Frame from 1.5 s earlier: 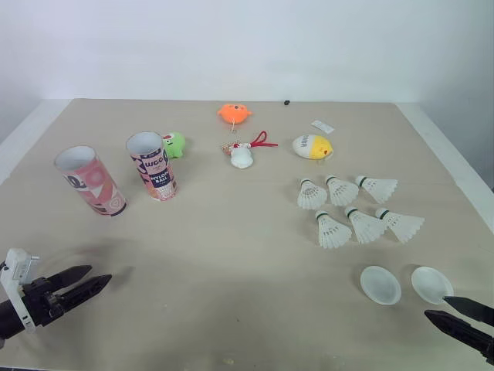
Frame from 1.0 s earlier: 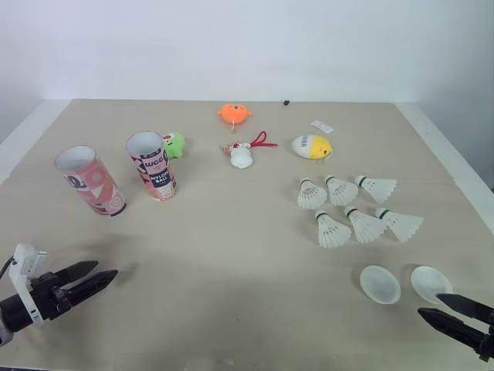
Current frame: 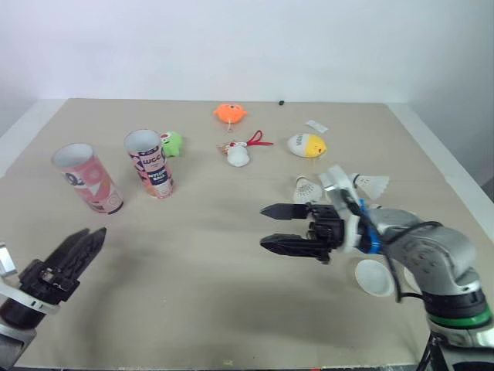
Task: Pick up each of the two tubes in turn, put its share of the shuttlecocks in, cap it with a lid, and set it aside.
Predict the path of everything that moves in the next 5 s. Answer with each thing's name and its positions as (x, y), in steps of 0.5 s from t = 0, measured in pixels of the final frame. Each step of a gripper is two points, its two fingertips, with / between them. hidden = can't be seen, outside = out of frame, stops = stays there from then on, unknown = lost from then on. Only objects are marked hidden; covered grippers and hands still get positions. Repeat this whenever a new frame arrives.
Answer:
pink patterned tube: (88, 179) (86, 179) (83, 179) (81, 175) (80, 173) (83, 187) (114, 214) (172, 229) (194, 222) (201, 222) (204, 225)
white shuttlecock: hidden hidden (324, 226) (324, 226) (324, 226) hidden hidden (337, 228) (347, 230) (349, 231) (344, 229)
white shuttlecock: (307, 192) (306, 191) (304, 191) (304, 191) (304, 191) (305, 191) (309, 191) (316, 194) (327, 195) (332, 196) (333, 196)
white shuttlecock: hidden hidden hidden hidden hidden hidden hidden (370, 224) (381, 226) (387, 228) (388, 229)
white round plastic lid: (374, 277) (373, 277) (372, 277) (371, 277) (371, 277) (373, 278) (377, 280) (383, 284) hidden hidden hidden
left gripper: (106, 228)/(89, 229) (107, 220)/(83, 219) (108, 212)/(77, 209) (115, 196)/(79, 194) (110, 189)/(78, 187) (111, 207)/(85, 198) (126, 243)/(111, 222) (160, 256)/(159, 225) (180, 247)/(183, 217) (186, 247)/(188, 217) (190, 252)/(191, 221)
right gripper: (260, 243)/(260, 212) (244, 226)/(251, 197) (227, 210)/(243, 182) (224, 207)/(241, 179) (223, 210)/(240, 181) (238, 230)/(248, 196) (267, 252)/(272, 212) (309, 269)/(328, 238) (310, 266)/(339, 246) (310, 245)/(342, 233) (312, 232)/(337, 225)

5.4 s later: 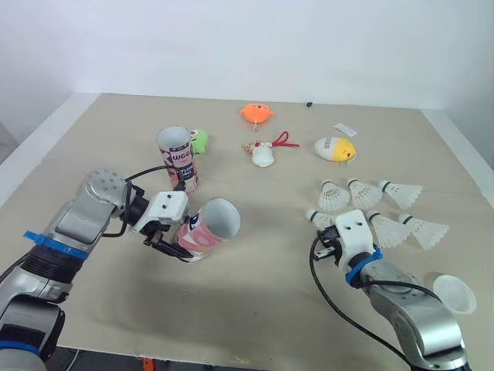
pink patterned tube: (207, 230) (209, 230) (211, 230) (213, 230) (211, 230) (213, 230) (211, 230) (215, 230) (218, 231) (221, 231) (224, 231)
white shuttlecock: (326, 223) (292, 220) (258, 217) (232, 215) hidden hidden hidden hidden hidden hidden hidden
white shuttlecock: (333, 196) hidden hidden hidden (330, 196) (331, 196) (330, 190) (301, 188) (276, 193) (256, 203) hidden
left gripper: (193, 257)/(194, 225) (193, 257)/(196, 225) (194, 257)/(197, 225) (194, 257)/(198, 225) (194, 257)/(198, 224) (197, 257)/(199, 224) (197, 258)/(198, 226) (200, 258)/(202, 226) (203, 258)/(205, 226) (206, 258)/(208, 226) (209, 258)/(212, 226)
right gripper: (318, 232)/(328, 226) (286, 233)/(293, 216) (254, 234)/(258, 205) (239, 235)/(244, 199) (294, 235)/(316, 214) (306, 210)/(327, 193) (310, 187)/(321, 185) (283, 198)/(298, 192) (264, 211)/(274, 194) (251, 226)/(249, 193) (269, 232)/(260, 189)

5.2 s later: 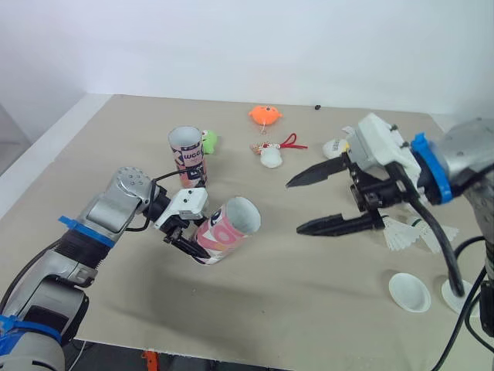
white shuttlecock: (398, 233) (401, 235) (398, 234) (394, 234) (384, 224) (351, 203) (282, 203) (253, 208) (245, 212) (244, 219) hidden
white round plastic lid: (410, 293) (414, 297) (416, 298) (417, 299) (417, 299) (417, 299) (417, 300) (416, 299) stops
right gripper: (296, 230)/(286, 185) (353, 272)/(367, 243) (368, 267)/(387, 248) (372, 250)/(391, 238) (367, 232)/(384, 226) (334, 215)/(348, 209) (273, 219)/(282, 209) (249, 226)/(253, 214) (244, 231)/(242, 216) (264, 225)/(253, 195) (251, 226)/(242, 203)

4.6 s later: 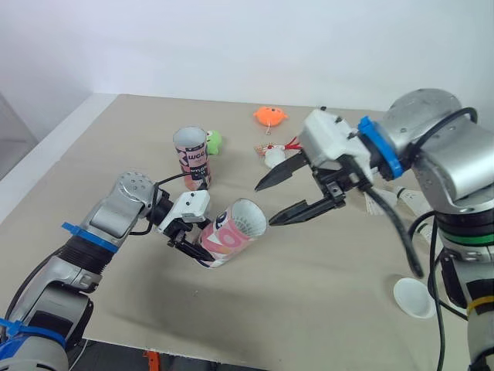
pink patterned tube: (231, 233) (227, 233) (223, 233) (227, 234) (250, 237) (272, 235) (268, 235) (264, 236) (259, 233) (260, 229) (262, 229)
white shuttlecock: (244, 221) hidden hidden hidden (256, 224) (274, 224) (269, 225) (265, 226) (261, 223) (261, 219) hidden
white round plastic lid: (415, 298) (413, 297) (411, 296) (413, 298) (420, 304) (417, 299) (413, 297) (408, 294) (404, 292) (376, 265) (311, 232)
left gripper: (215, 260)/(217, 227) (212, 260)/(214, 228) (210, 260)/(212, 228) (215, 261)/(216, 230) (241, 268)/(239, 235) (270, 266)/(262, 233) (268, 266)/(259, 233) (266, 266)/(255, 233) (261, 262)/(252, 231) (261, 259)/(252, 228) (263, 258)/(253, 228)
right gripper: (269, 223)/(255, 190) (247, 227)/(239, 207) (226, 230)/(222, 223) (239, 216)/(237, 212) (299, 196)/(299, 192) (358, 232)/(359, 227) (376, 256)/(383, 242) (395, 280)/(407, 257) (397, 283)/(404, 270) (371, 252)/(374, 247) (303, 217)/(303, 211)

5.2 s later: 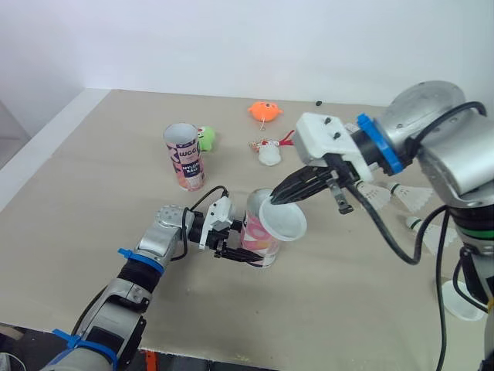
white round plastic lid: (283, 219) (269, 205) (272, 216) (269, 213) (267, 212) (267, 212) (266, 212) (263, 212) (258, 212) (257, 214) (258, 217)
left gripper: (263, 258)/(254, 228) (259, 260)/(253, 230) (261, 263)/(255, 232) (260, 262)/(253, 231) (259, 261)/(252, 230) (259, 261)/(252, 230) (259, 261)/(251, 230) (258, 261)/(249, 231) (255, 262)/(246, 232) (255, 264)/(247, 234) (253, 268)/(247, 235)
right gripper: (272, 203)/(270, 196) (259, 192)/(257, 185) (260, 203)/(259, 196) (262, 204)/(254, 188) (261, 197)/(247, 155) (260, 190)/(256, 177) (259, 211)/(257, 207) (260, 219)/(257, 215) (255, 221)/(252, 217) (255, 217)/(252, 212) (274, 221)/(273, 209)

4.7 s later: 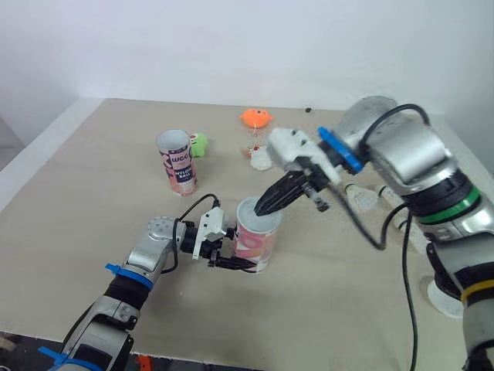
pink patterned tube: (257, 234) (256, 236) (255, 237) (253, 236) (247, 234) (238, 230) (272, 205) (426, 133) (486, 182) (479, 198) (475, 197)
white round plastic lid: (259, 215) (258, 218) (257, 220) (255, 219) (248, 217) (238, 212) (277, 182) (439, 90) hidden hidden (492, 169)
left gripper: (256, 265)/(248, 235) (250, 270)/(246, 236) (245, 275)/(244, 237) (209, 263)/(207, 224) (204, 254)/(200, 211) (214, 254)/(210, 209) (213, 252)/(209, 210) (242, 251)/(242, 210) (275, 242)/(276, 200) (295, 207)/(287, 169) (295, 203)/(284, 168)
right gripper: (257, 215)/(255, 210) (285, 226)/(286, 208) (313, 237)/(317, 206) (287, 266)/(294, 234) (252, 272)/(264, 239) (229, 264)/(247, 232) (258, 234)/(277, 212) (392, 158)/(421, 152) (463, 192)/(489, 187) (447, 212)/(476, 204) (429, 211)/(465, 205)

